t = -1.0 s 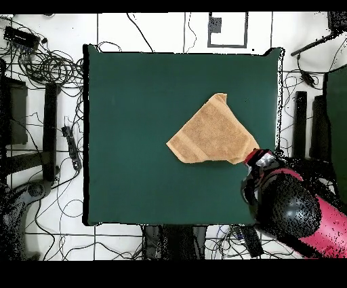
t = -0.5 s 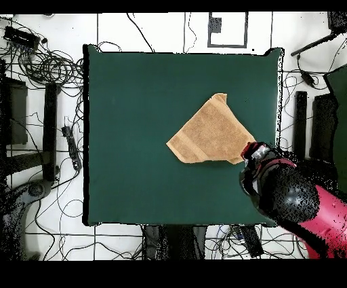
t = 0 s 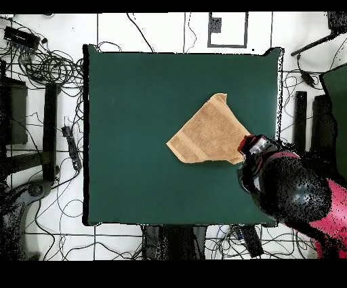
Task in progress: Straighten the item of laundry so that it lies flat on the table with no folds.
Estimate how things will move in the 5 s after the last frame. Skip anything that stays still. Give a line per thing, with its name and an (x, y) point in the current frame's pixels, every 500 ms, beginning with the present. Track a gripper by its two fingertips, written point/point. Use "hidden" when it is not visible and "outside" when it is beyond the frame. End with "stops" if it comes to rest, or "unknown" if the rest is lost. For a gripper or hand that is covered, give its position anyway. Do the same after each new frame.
gripper: (255, 139)/(265, 149) (267, 139)/(279, 149) (288, 143)/(297, 153) (278, 144)/(286, 153) (254, 143)/(262, 151) (240, 138)/(248, 146) (234, 138)/(241, 145) (227, 136)/(235, 143) (224, 131)/(232, 138) (229, 121)/(238, 128) (237, 114)/(246, 121)

